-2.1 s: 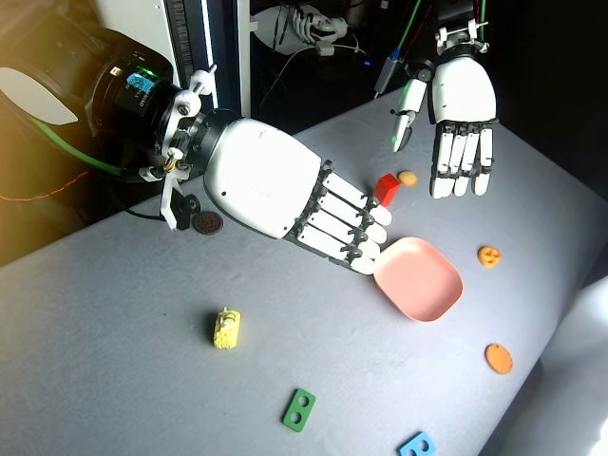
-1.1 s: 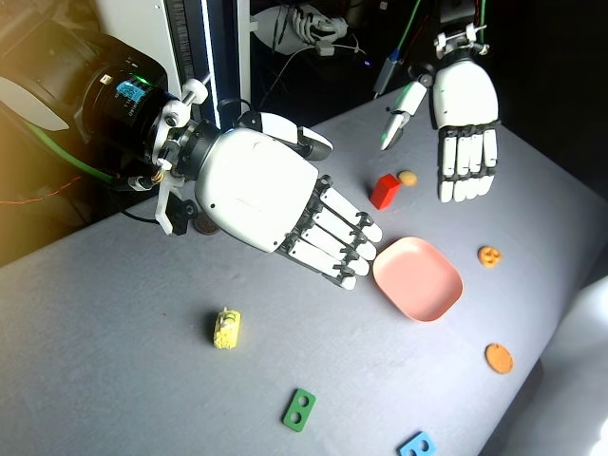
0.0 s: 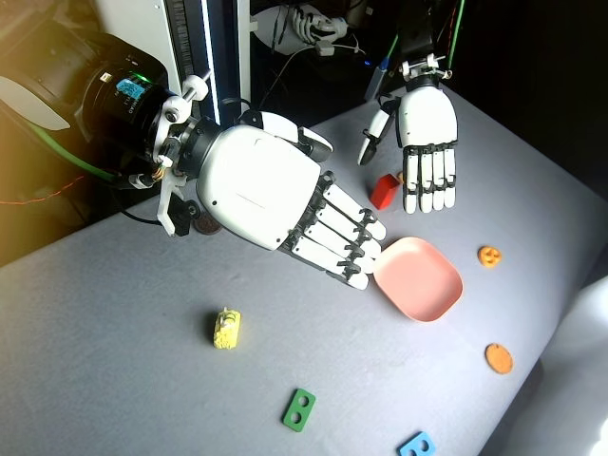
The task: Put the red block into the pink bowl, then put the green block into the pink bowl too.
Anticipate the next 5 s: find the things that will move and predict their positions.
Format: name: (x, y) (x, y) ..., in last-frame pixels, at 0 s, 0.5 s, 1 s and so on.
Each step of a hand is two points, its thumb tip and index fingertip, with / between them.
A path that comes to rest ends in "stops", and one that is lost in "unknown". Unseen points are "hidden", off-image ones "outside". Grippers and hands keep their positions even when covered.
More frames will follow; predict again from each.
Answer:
red block: (385, 191) (385, 191) (385, 191) (385, 191) (385, 191) (385, 190) (395, 201) (409, 219) (424, 235) (439, 247) (432, 257)
left robot hand: (331, 151)/(384, 237) (328, 150)/(383, 236) (326, 148)/(382, 236) (327, 147)/(383, 236) (327, 146)/(382, 236) (326, 147)/(380, 235) (326, 148)/(382, 233) (329, 148)/(386, 230) (332, 148)/(389, 228) (339, 150)/(387, 229) (347, 151)/(389, 230)
right robot hand: (360, 163)/(410, 212) (365, 170)/(406, 215) (371, 177)/(402, 218) (372, 179)/(398, 213) (374, 181)/(398, 212) (377, 181)/(397, 205) (388, 191)/(405, 211) (403, 207)/(420, 229) (418, 222)/(434, 246) (432, 234)/(450, 258) (430, 240)/(471, 278)

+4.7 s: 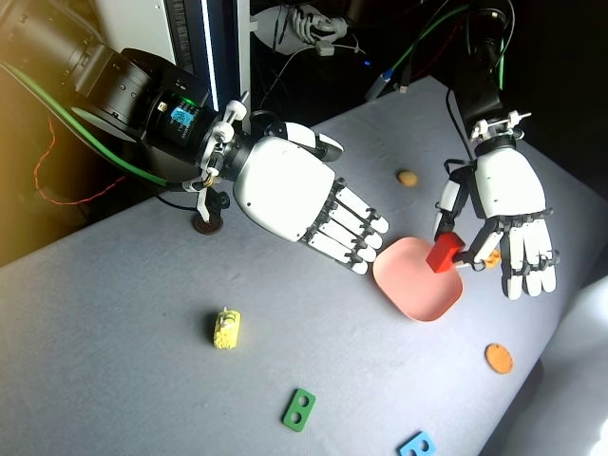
red block: (445, 252) (424, 260) (412, 265) stops
left robot hand: (342, 151)/(387, 229) (351, 150)/(391, 230) (359, 156)/(398, 235) (360, 162)/(399, 239) (350, 175)/(389, 235) (332, 201)/(369, 227) (330, 211)/(366, 230) (328, 223)/(363, 236) (326, 233)/(359, 243) (326, 236)/(355, 246) (327, 236)/(350, 245)
right robot hand: (437, 239)/(456, 263) (425, 240)/(482, 287) (418, 225)/(494, 282) (415, 184)/(477, 237) (403, 148)/(449, 201) (386, 125)/(420, 180) (383, 123)/(416, 178) (381, 120)/(412, 177) (382, 122)/(413, 177) (381, 122)/(414, 178) (383, 122)/(419, 180)

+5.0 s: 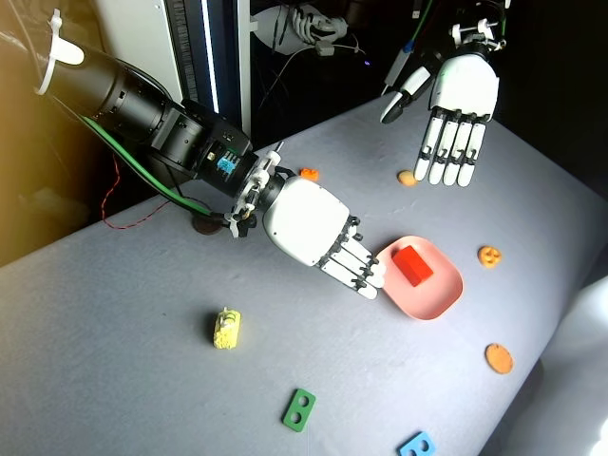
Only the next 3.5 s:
left robot hand: (327, 236)/(350, 245) (327, 237)/(346, 246) (327, 237)/(345, 245) (344, 228)/(364, 237) (407, 256)/(427, 263) (415, 267)/(435, 273) (420, 228)/(479, 275) (416, 203)/(498, 270)

